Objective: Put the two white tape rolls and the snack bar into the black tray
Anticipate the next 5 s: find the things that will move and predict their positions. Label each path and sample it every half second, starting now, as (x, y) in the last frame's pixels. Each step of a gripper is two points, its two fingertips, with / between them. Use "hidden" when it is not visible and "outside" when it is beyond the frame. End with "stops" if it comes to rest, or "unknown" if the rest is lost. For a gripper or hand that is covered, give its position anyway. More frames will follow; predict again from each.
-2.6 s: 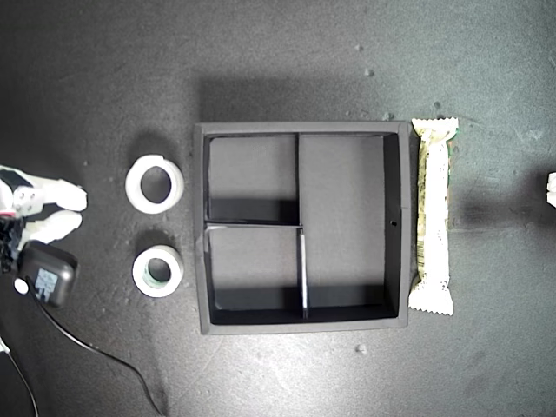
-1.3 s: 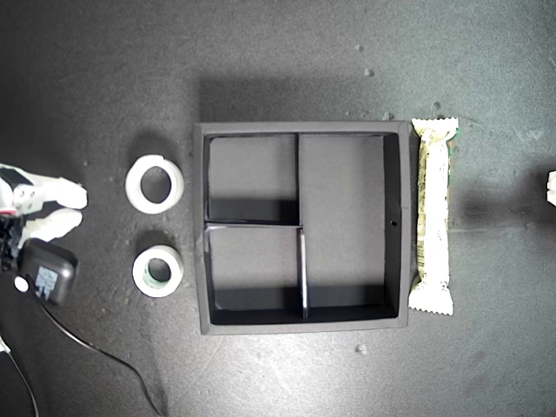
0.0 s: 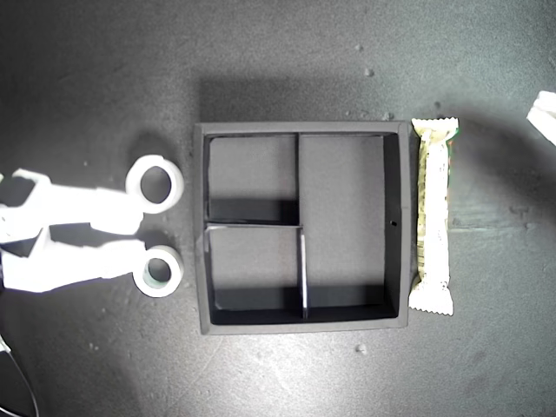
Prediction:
narrow white tape roll: (155, 184) (155, 184) (154, 184) (150, 182) (134, 174) (140, 175) (202, 192) (244, 171) (257, 165) (255, 171) (255, 171)
yellow-green wrapped snack bar: (433, 216) (433, 216) (433, 216) (433, 216) (434, 216) (447, 215) (453, 232) (399, 283) (361, 261) (349, 239) (348, 235)
robot's left gripper: (162, 233)/(162, 218) (138, 223)/(149, 193) (129, 225)/(141, 200) (133, 217)/(145, 194) (134, 197)/(142, 179) (125, 198)/(126, 193) (198, 213)/(201, 208) (224, 193)/(227, 189) (238, 190)/(250, 172) (167, 230)/(190, 188) (132, 314)/(148, 284)
robot's right gripper: (525, 116)/(525, 115) outside (500, 223)/(492, 209) (490, 255)/(475, 241) (486, 248)/(466, 230) (454, 225)/(430, 203) (470, 245)/(458, 240) (382, 288)/(371, 287) (376, 286)/(357, 286) (451, 200)/(425, 188) outside/(550, 169)

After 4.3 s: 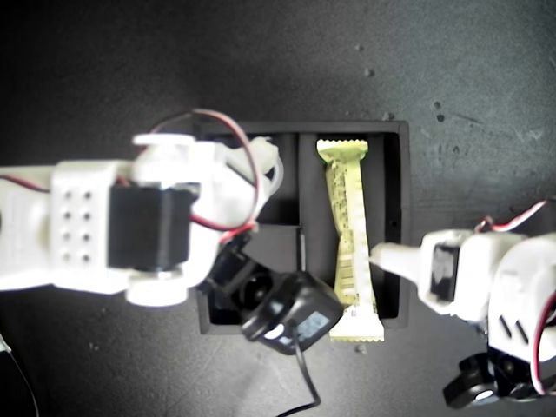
wide white tape roll: (158, 271) (158, 271) (158, 271) (158, 271) (150, 262) (156, 255) (193, 263) (229, 271) (256, 276) (270, 277) (275, 277)
robot's left gripper: (216, 208)/(241, 168) (119, 298)/(136, 263) (147, 314)/(161, 286) (149, 317)/(160, 294) (146, 303)/(156, 280) (133, 272)/(134, 269) (225, 296)/(227, 293) (231, 335)/(257, 300) (75, 254)/(78, 243) (70, 225)/(70, 225) (67, 217)/(67, 217)
robot's right gripper: (418, 257)/(390, 253) (528, 175)/(510, 156) outside outside (554, 219)/(554, 218) (545, 222)/(545, 221) (521, 225)/(521, 225) (520, 229)/(520, 229) (527, 212)/(527, 211) (548, 204)/(548, 204) (553, 201)/(553, 200)

